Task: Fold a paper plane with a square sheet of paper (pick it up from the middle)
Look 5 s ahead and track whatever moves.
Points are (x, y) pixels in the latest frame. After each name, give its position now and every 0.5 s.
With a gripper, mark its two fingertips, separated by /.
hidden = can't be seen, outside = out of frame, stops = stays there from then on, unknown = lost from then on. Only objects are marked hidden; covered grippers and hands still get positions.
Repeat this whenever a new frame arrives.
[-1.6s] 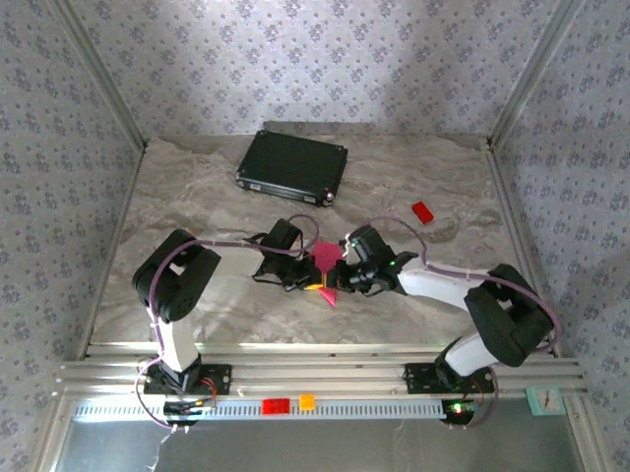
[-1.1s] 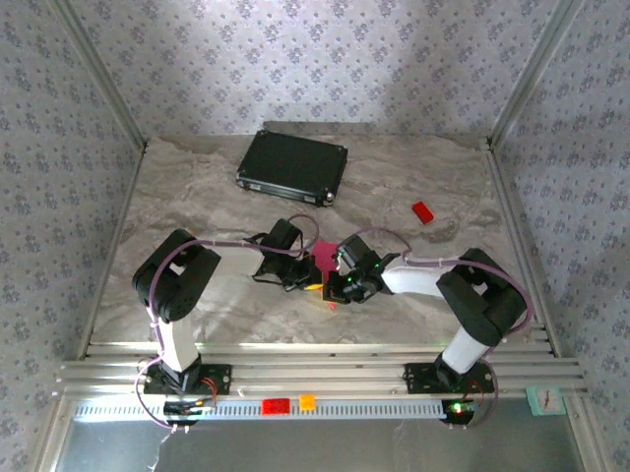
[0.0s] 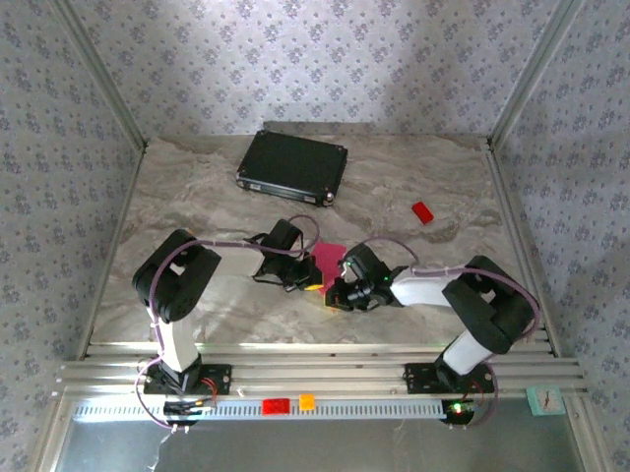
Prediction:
robot's left gripper: (322, 285)/(322, 285) (322, 285)/(322, 285) (323, 285)/(323, 285) (322, 280)/(323, 280) (318, 284)/(318, 284) (315, 268)/(321, 266) (321, 278)/(322, 277) (306, 267)/(307, 266) (321, 270)/(322, 270) (321, 288)/(321, 288) (302, 271)/(303, 271)

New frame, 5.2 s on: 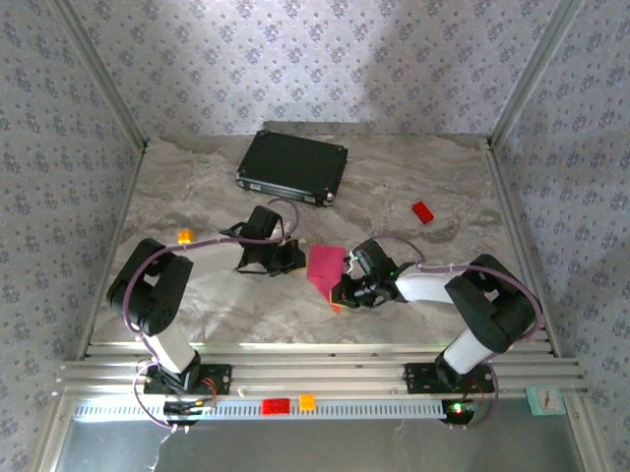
robot's left gripper: (306, 266)/(306, 266) (315, 279)/(316, 279) (316, 279)/(316, 279) (316, 280)/(317, 280) (317, 280)/(317, 280) (315, 281)/(315, 281) (305, 274)/(313, 270) (290, 268)/(300, 261) (291, 274)/(304, 263) (298, 270)/(311, 258) (308, 266)/(317, 258)
robot's right gripper: (333, 301)/(333, 301) (333, 300)/(333, 301) (320, 293)/(321, 293) (328, 302)/(329, 302) (321, 292)/(323, 292) (335, 314)/(338, 314) (347, 286)/(361, 289) (334, 279)/(341, 281) (335, 279)/(335, 279) stops

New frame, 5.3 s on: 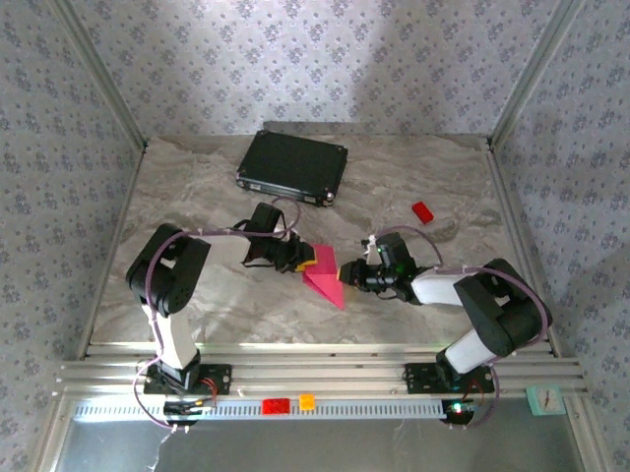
robot's right gripper: (338, 275)/(342, 277) (335, 278)/(346, 275) (330, 293)/(340, 285) (327, 293)/(336, 284) (330, 288)/(335, 283) (334, 291)/(339, 286) (331, 288)/(336, 284) stops

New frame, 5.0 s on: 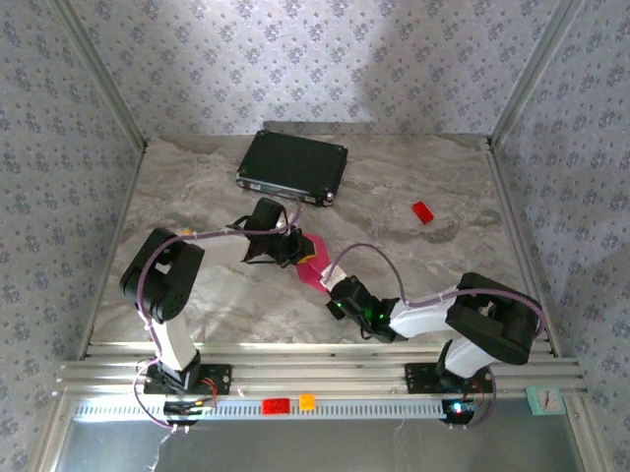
robot's left gripper: (314, 255)/(316, 254) (294, 253)/(310, 241) (286, 253)/(302, 241) (295, 252)/(301, 247) (298, 255)/(302, 252) (309, 259)/(311, 258) (312, 259)/(313, 258) stops

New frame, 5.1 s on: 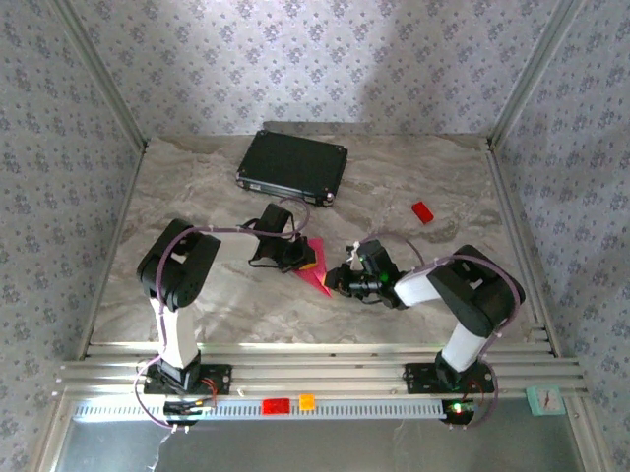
robot's right gripper: (323, 282)/(325, 283) (326, 289)/(327, 289) (328, 293)/(330, 293) (331, 296)/(333, 296) (332, 297)/(333, 298) (332, 298)/(333, 298) (336, 288)/(337, 288) (316, 278)/(316, 278) (321, 289)/(322, 290) (327, 298)/(328, 298) (337, 309)/(338, 309)

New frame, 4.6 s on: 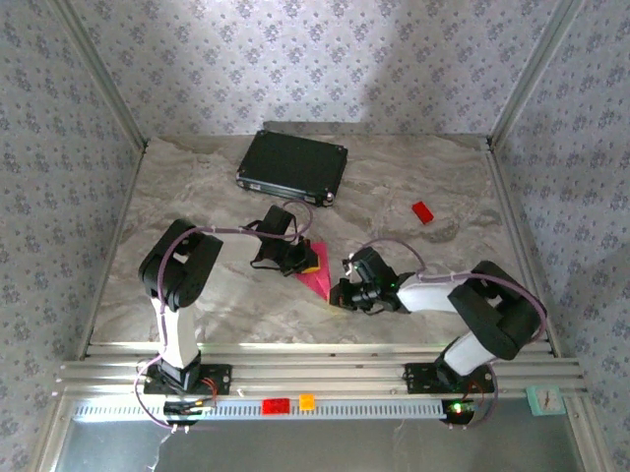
robot's left gripper: (318, 267)/(318, 266) (317, 266)/(318, 266) (318, 266)/(318, 266) (318, 266)/(319, 266) (320, 266)/(322, 266) (315, 268)/(316, 267) (305, 255)/(306, 254) (316, 268)/(317, 268) (315, 279)/(315, 279) (322, 277)/(322, 277) (320, 279)/(321, 279)
robot's right gripper: (329, 301)/(330, 301) (334, 301)/(334, 302) (318, 280)/(318, 280) (320, 284)/(321, 284) (321, 289)/(321, 290) stops

